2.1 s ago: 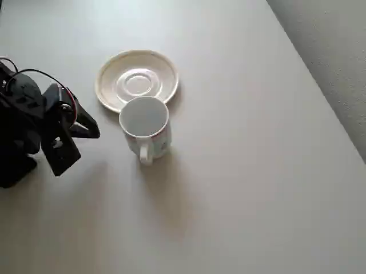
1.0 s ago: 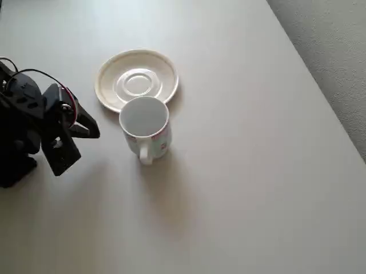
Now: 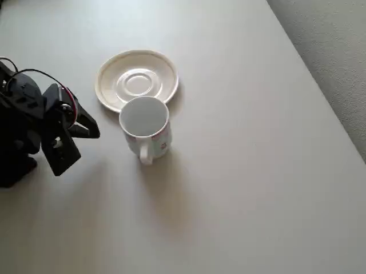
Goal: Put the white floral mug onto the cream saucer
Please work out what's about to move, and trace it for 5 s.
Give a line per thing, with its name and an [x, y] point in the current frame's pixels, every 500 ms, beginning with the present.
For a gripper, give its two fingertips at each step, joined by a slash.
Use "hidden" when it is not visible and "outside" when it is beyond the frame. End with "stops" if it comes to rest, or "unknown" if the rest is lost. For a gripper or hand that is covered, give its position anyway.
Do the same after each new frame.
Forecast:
white floral mug: [145, 129] [145, 129] [145, 129] [145, 129] [145, 129] [147, 125] [152, 125] [147, 111] [139, 93] [131, 76] [130, 67]
black robot gripper: [97, 137]/[99, 135] [99, 131]/[108, 125] [102, 124]/[117, 115] [108, 130]/[128, 119] [118, 145]/[139, 134] [128, 146]/[143, 138] [133, 144]/[143, 138] [128, 129]/[137, 123] [119, 111]/[128, 104] [111, 93]/[120, 86] [111, 85]/[119, 77]

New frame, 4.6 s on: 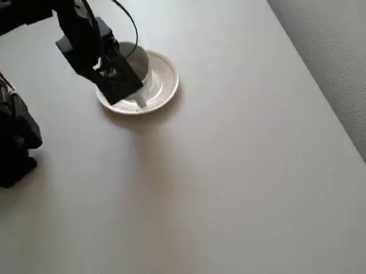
white floral mug: [129, 73] [130, 66] [130, 59] [134, 65] [137, 67] [133, 65] [130, 63] stops
black robot gripper: [109, 90]/[118, 82] [111, 84]/[120, 76] [113, 78]/[122, 70] [118, 84]/[127, 76] [122, 86]/[131, 77] [118, 84]/[132, 72] [119, 62]/[135, 48] [115, 69]/[128, 58] [105, 103]/[112, 97] [95, 138]/[97, 136] [95, 139]/[97, 137]

